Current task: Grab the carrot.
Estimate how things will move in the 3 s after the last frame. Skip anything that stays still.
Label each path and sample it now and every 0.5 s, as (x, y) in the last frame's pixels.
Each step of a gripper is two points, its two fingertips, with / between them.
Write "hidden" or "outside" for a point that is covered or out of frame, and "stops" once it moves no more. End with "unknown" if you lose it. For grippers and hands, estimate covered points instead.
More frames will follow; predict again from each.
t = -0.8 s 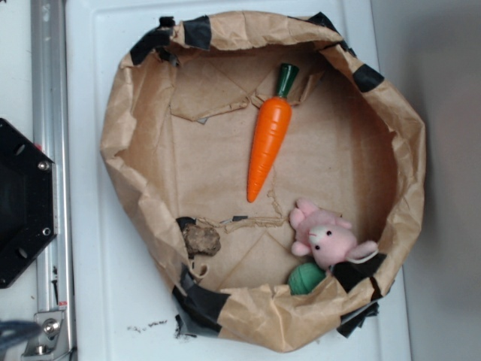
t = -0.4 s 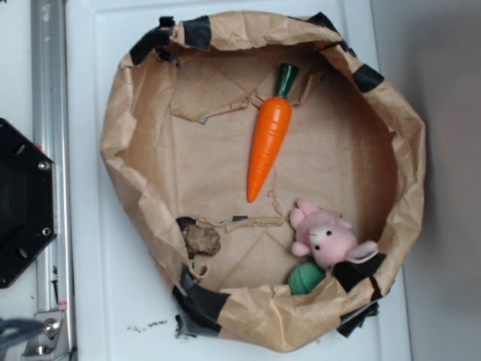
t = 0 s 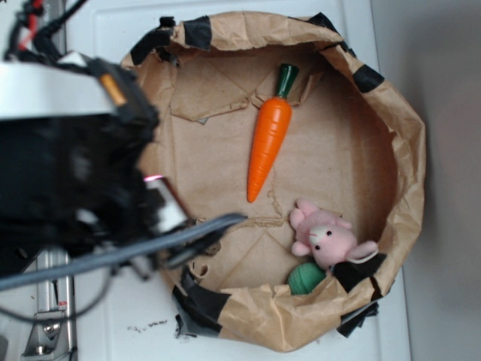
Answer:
orange toy carrot: (271, 132) (271, 132) (271, 132) (271, 132) (272, 132) (285, 131) (282, 126)
black robot gripper: (167, 211)/(84, 90) (217, 211)/(135, 109) (256, 202)/(179, 119) (279, 180)/(211, 114) (302, 158)/(244, 110) (302, 146)/(269, 119) (300, 146)/(265, 111)

